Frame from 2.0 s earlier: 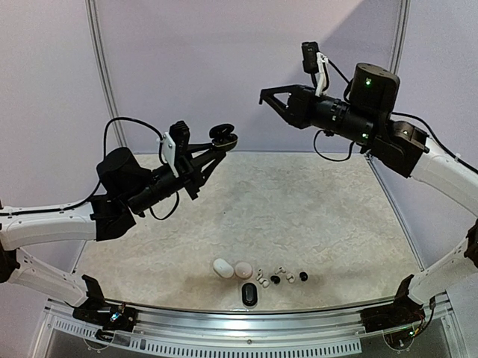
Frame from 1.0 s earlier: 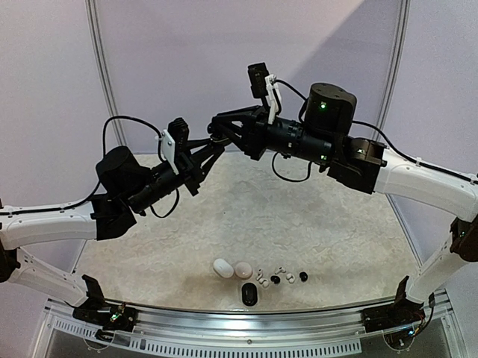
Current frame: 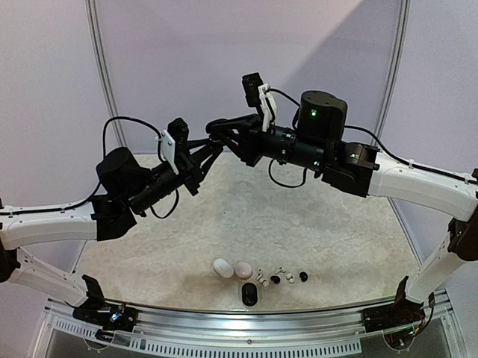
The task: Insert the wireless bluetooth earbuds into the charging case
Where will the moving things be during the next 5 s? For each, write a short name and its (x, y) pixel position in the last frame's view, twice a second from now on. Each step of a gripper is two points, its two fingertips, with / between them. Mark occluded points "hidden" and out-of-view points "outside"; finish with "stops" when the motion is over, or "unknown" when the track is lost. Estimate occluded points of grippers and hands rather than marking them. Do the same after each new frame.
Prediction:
open black charging case: (220, 133) (219, 134) (219, 136) (218, 138) (217, 141) (217, 141) (217, 140) (216, 140) (215, 139) (211, 137) (208, 139)
black stemmed earbud: (211, 132) (210, 134) (209, 136) (207, 138) (206, 141) (204, 144) (203, 145) (203, 146) (237, 203) (258, 219) (258, 219)
robot's left gripper: (214, 140)/(219, 145) (214, 142)/(219, 147) (214, 143)/(218, 148) (213, 145)/(218, 149) (214, 148)/(218, 152) (213, 148)/(218, 152) (213, 147)/(217, 151) (211, 147)/(216, 150) (211, 146)/(216, 150) (205, 144)/(210, 147) (201, 147)/(206, 150)
robot's right gripper: (213, 130)/(217, 127) (212, 131)/(217, 129) (211, 133)/(217, 130) (209, 135)/(216, 130) (206, 140)/(216, 134) (205, 142)/(217, 135) (204, 144)/(217, 135) (203, 145)/(219, 134) (203, 144)/(219, 132) (252, 104)/(267, 100) (252, 183)/(260, 182)

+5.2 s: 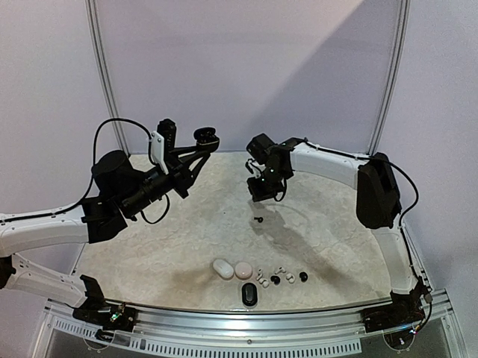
open black charging case: (207, 139) (207, 140) (209, 142) (210, 142) (210, 142) (210, 142) (210, 142) (210, 140) (212, 130) (211, 120) (213, 119)
black stemmed earbud: (258, 219) (258, 219) (259, 220) (260, 222) (261, 222) (262, 222) (263, 222) (262, 198) (258, 115) (222, 98) (210, 105)
robot's left gripper: (201, 147)/(205, 151) (201, 148)/(206, 151) (204, 150)/(208, 153) (204, 150)/(208, 153) (204, 150)/(208, 153) (204, 150)/(208, 153) (204, 150)/(208, 153) (204, 150)/(209, 153) (204, 141)/(209, 146) (206, 129)/(211, 134) (208, 126)/(213, 131)
robot's right gripper: (254, 200)/(258, 199) (251, 213)/(252, 213) (255, 225)/(255, 225) (258, 222)/(262, 221) (253, 214)/(266, 210) (259, 220)/(265, 218) (261, 221)/(267, 219) (262, 220)/(266, 218) (260, 117)/(264, 117) (220, 93)/(223, 91) (208, 102)/(211, 99)

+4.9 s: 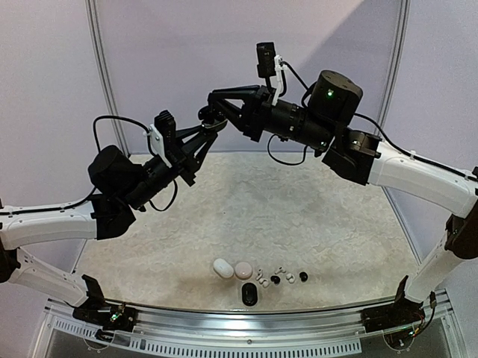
open black charging case: (213, 119) (213, 119) (214, 119) (213, 121) (213, 122) (211, 122) (211, 124) (213, 127) (215, 131) stops
black stemmed earbud: (211, 104) (206, 114) (206, 116) (205, 119) (205, 121) (203, 123) (203, 124) (206, 123) (212, 118) stops
robot's left gripper: (208, 126)/(213, 131) (209, 126)/(214, 132) (208, 128)/(214, 132) (209, 129)/(214, 134) (208, 131)/(214, 136) (205, 130)/(210, 134) (204, 131)/(210, 135) (207, 135)/(212, 138) (210, 138)/(215, 142) stops
robot's right gripper: (210, 98)/(213, 95) (205, 109)/(208, 106) (206, 112)/(210, 109) (208, 115)/(211, 113) (208, 118)/(212, 114) (205, 121)/(211, 117) (203, 121)/(210, 117) (207, 120)/(214, 116) (213, 115)/(216, 114) (211, 117)/(214, 115) (209, 121)/(215, 118)

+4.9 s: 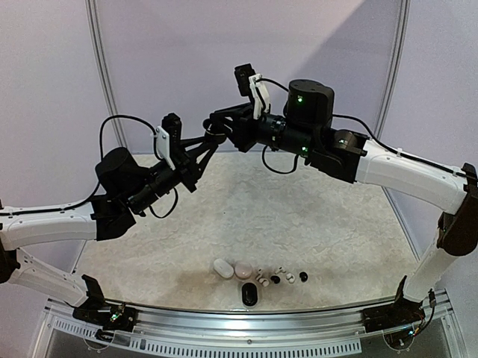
black stemmed earbud: (211, 120) (210, 125) (209, 128) (207, 128) (206, 128) (213, 125) (240, 109) (279, 149) (293, 204) (301, 237) (302, 237)
robot's right gripper: (210, 119)/(214, 117) (209, 124)/(216, 120) (209, 129)/(218, 123) (206, 126)/(213, 121) (207, 126)/(211, 123) (208, 126)/(212, 123) (228, 108)/(232, 107) (287, 166)/(292, 165) (300, 230)/(305, 230) (295, 233)/(309, 231) (276, 149)/(287, 138)

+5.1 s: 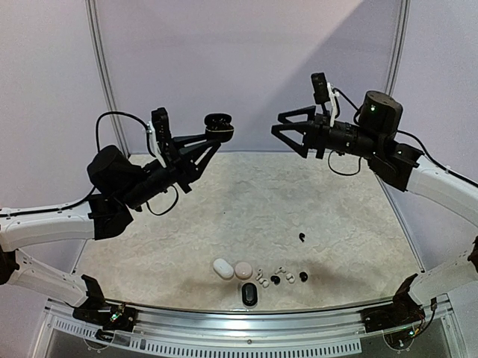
open black charging case: (219, 128) (215, 115) (215, 113) (219, 114) (220, 113) (224, 120) (229, 127) (229, 132) (229, 134) (228, 135) (225, 140)
robot's left gripper: (212, 135)/(215, 139) (210, 124)/(213, 128) (210, 121)/(213, 125) (213, 123)/(216, 127) (214, 122)/(217, 126) (219, 130)/(226, 144) (223, 146)/(226, 158) (221, 142)/(224, 151) (222, 140)/(225, 150) (223, 141)/(224, 147) (217, 149)/(221, 153)
robot's right gripper: (273, 131)/(279, 119) (242, 132)/(240, 117) (232, 129)/(229, 119) (228, 124)/(225, 116) (227, 125)/(225, 121) (231, 132)/(229, 127) (238, 138)/(237, 132) (239, 143)/(237, 136) (238, 146)/(237, 139) (238, 146)/(236, 139) (266, 143)/(275, 139)

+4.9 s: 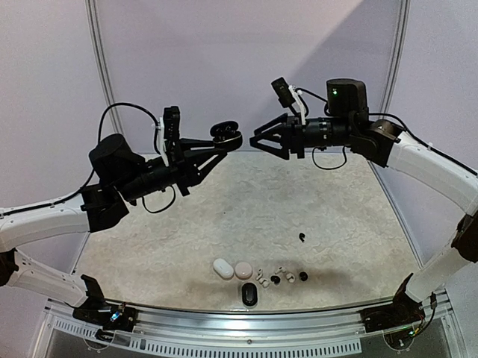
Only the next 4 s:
open black charging case: (226, 136) (220, 152) (218, 157) (219, 159) (218, 153) (218, 145) (217, 138) stops
black stemmed earbud: (302, 237) (302, 237) (302, 237) (302, 237) (281, 199) (253, 144) (220, 121) (214, 128) (212, 129)
robot's left gripper: (220, 143)/(222, 148) (213, 162)/(217, 166) (212, 163)/(215, 167) (212, 165)/(216, 169) (212, 165)/(216, 170) (208, 153)/(212, 158) (211, 144)/(216, 150) stops
robot's right gripper: (252, 142)/(256, 134) (287, 196)/(301, 194) (294, 233)/(307, 230) (297, 236)/(306, 235) (301, 235)/(305, 235) (275, 155)/(279, 155) (218, 117)/(220, 114) (214, 124)/(216, 120) (212, 127)/(214, 123)

